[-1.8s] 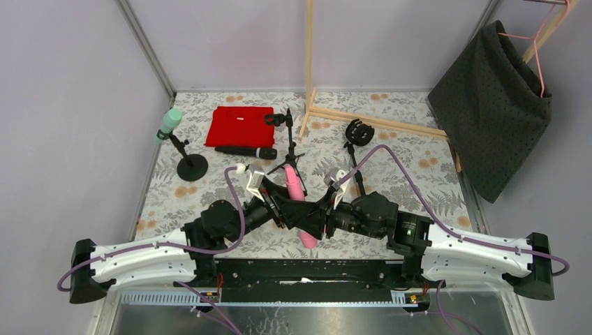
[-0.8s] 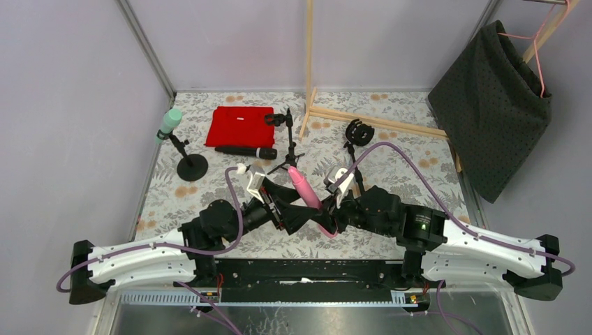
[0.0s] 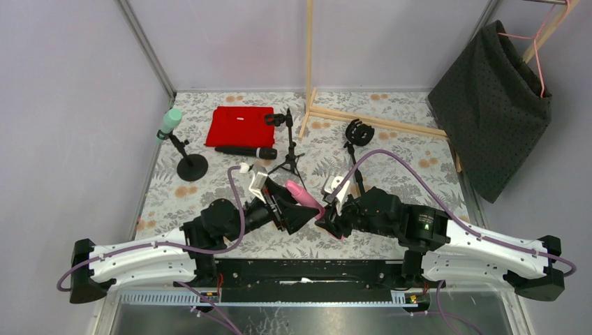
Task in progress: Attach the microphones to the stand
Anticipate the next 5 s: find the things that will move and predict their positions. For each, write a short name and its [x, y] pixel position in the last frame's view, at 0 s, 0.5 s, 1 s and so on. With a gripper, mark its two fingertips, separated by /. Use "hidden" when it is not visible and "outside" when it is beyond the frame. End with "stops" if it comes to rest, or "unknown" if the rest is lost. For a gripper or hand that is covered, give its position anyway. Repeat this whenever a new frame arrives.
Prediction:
pink microphone: [314, 209] [313, 208] [314, 209] [305, 192] [305, 183] [307, 186] [308, 189] [337, 179] [367, 168] [365, 131] [322, 103]
robot's left gripper: [309, 195]/[319, 209] [314, 199]/[318, 205] [314, 198]/[319, 204] [290, 179]/[295, 186] [295, 179]/[302, 191] [300, 185]/[307, 197] [302, 188]/[309, 201] [299, 179]/[315, 216] [299, 181]/[315, 211] [285, 190]/[308, 200] [252, 173]/[274, 169]
robot's right gripper: [316, 221]/[321, 210] [315, 222]/[320, 210] [315, 218]/[331, 191] [338, 174]/[351, 174] [343, 167]/[339, 184] [328, 166]/[319, 182] [327, 168]/[321, 175] [329, 169]/[323, 176] [387, 154]/[384, 158] [356, 119]/[372, 117] [312, 89]/[329, 83]

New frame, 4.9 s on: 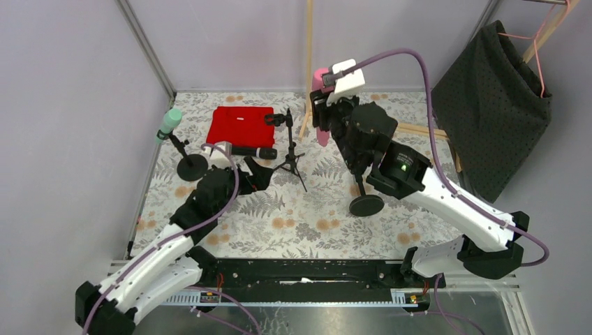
pink microphone: [322, 104] [324, 102] [340, 112] [355, 121] [361, 124] [358, 130] [318, 137] [292, 129] [290, 121] [290, 124] [290, 126]
black tripod microphone stand: [290, 150] [290, 150] [290, 150] [290, 150] [295, 154] [305, 172] [308, 196] stops
robot's left gripper: [250, 173]/[272, 169] [264, 161]/[284, 168] [276, 139]/[299, 153] [292, 132]/[307, 141] [301, 134]/[304, 136] [315, 161]/[316, 162] [318, 189]/[319, 191] stops
robot's right gripper: [313, 94]/[330, 88] [314, 90]/[331, 83] [342, 103]/[359, 96] [347, 110]/[364, 102] [353, 112]/[370, 104] [351, 122]/[366, 111] [300, 134]/[310, 119] [280, 126]/[290, 112] [281, 113]/[292, 99] [281, 115]/[293, 101] [280, 120]/[291, 106]

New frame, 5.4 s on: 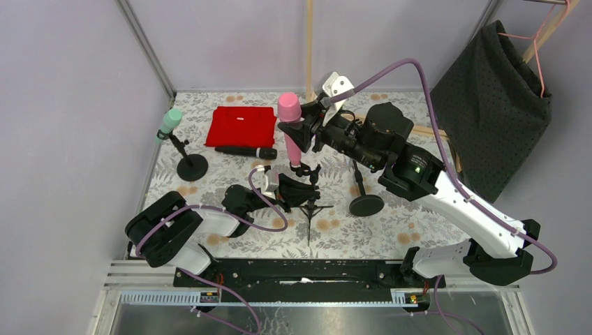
pink microphone: [290, 128] [290, 131] [290, 131] [290, 131] [290, 129] [290, 128] [291, 127] [293, 124] [301, 117] [320, 114] [321, 118]
black tripod microphone stand: [309, 196] [309, 196] [309, 196] [309, 196] [309, 196] [309, 195] [309, 195] [312, 195] [316, 191] stops
robot's left gripper: [320, 190]/[320, 192] [320, 190]/[320, 192] [320, 190]/[320, 192] [318, 192]/[320, 203] [317, 186]/[321, 205] [306, 167]/[312, 181] [304, 163]/[305, 168] [313, 163]/[312, 163] [311, 156]/[314, 156] [313, 146]/[317, 147] [305, 149]/[324, 153]
robot's right gripper: [280, 122]/[291, 108] [279, 128]/[290, 114] [280, 128]/[291, 115] [279, 128]/[289, 115] [279, 125]/[291, 113] [281, 122]/[292, 110] [280, 121]/[292, 109] [280, 115]/[293, 104] [290, 111]/[303, 99] [312, 109]/[326, 97] [312, 114]/[325, 103]

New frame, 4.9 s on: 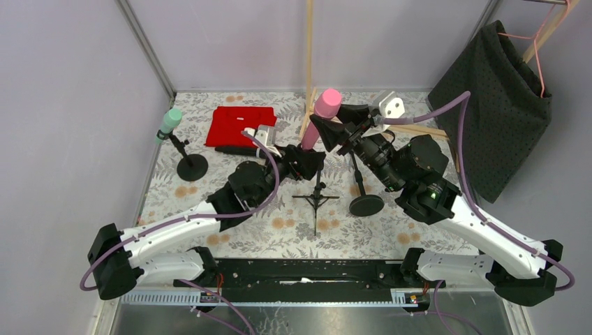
pink microphone: [322, 118] [317, 121] [321, 124] [328, 132] [325, 131] [328, 133] [327, 134] [328, 136] stops
robot's right gripper: [312, 113]/[326, 102] [310, 119]/[323, 109] [315, 120]/[329, 109] [322, 138]/[334, 126] [316, 134]/[328, 121] [318, 138]/[330, 125] [317, 139]/[329, 126] [317, 141]/[329, 129] [318, 142]/[330, 130] [318, 141]/[330, 129] [311, 164]/[319, 155]

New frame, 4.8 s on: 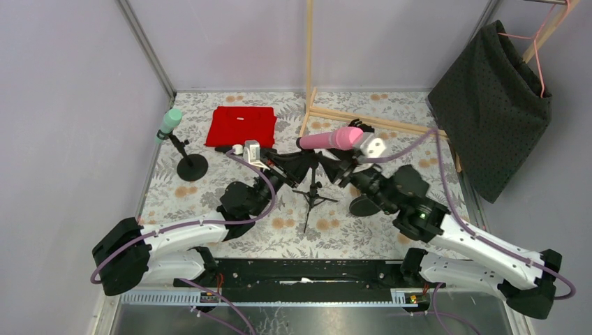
pink microphone: [333, 139] [330, 132] [331, 132] [331, 132] [333, 135] [342, 151] [344, 154] [341, 148] [335, 143] [324, 133] [313, 118]
robot's left gripper: [311, 150]/[314, 152] [310, 150]/[313, 151] [309, 149]/[312, 150] [307, 150]/[313, 152] [303, 155]/[315, 157] [299, 157]/[313, 161] [303, 158]/[317, 163] [304, 148]/[317, 154] stops
robot's right gripper: [314, 153]/[323, 144] [311, 168]/[321, 158] [321, 173]/[334, 158] [322, 183]/[336, 167] [315, 189]/[330, 173] [309, 188]/[324, 173] [312, 182]/[328, 167] [315, 176]/[329, 162] [318, 172]/[330, 161] stops

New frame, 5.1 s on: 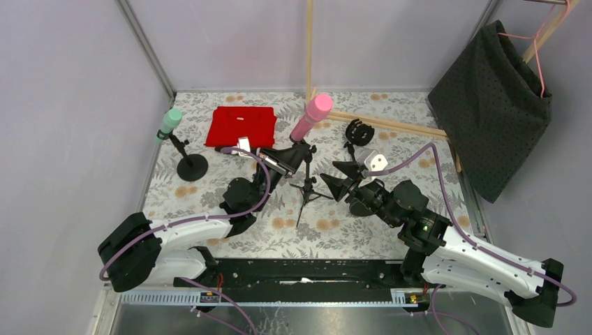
pink microphone: [313, 116] [288, 104] [289, 104] [289, 104] [289, 104] [289, 104] [289, 102] [283, 103] [284, 101] [309, 79] [382, 43]
black tripod microphone stand: [306, 179] [306, 180] [306, 180] [306, 180] [306, 180] [306, 180] [307, 179] [307, 178] [308, 176] [320, 160] [365, 130]
robot's left gripper: [307, 145]/[308, 144] [307, 149]/[311, 145] [305, 151]/[314, 147] [298, 150]/[312, 153] [277, 169]/[294, 175] [265, 179]/[284, 183] [263, 180]/[282, 183] stops
robot's right gripper: [321, 173]/[332, 162] [321, 173]/[333, 162] [322, 173]/[334, 161] [322, 177]/[337, 163] [310, 187]/[324, 173] [301, 177]/[314, 167] [302, 165]/[311, 159] [300, 162]/[301, 161] [300, 162]/[302, 160] [311, 147]/[313, 145] [364, 108]/[366, 107]

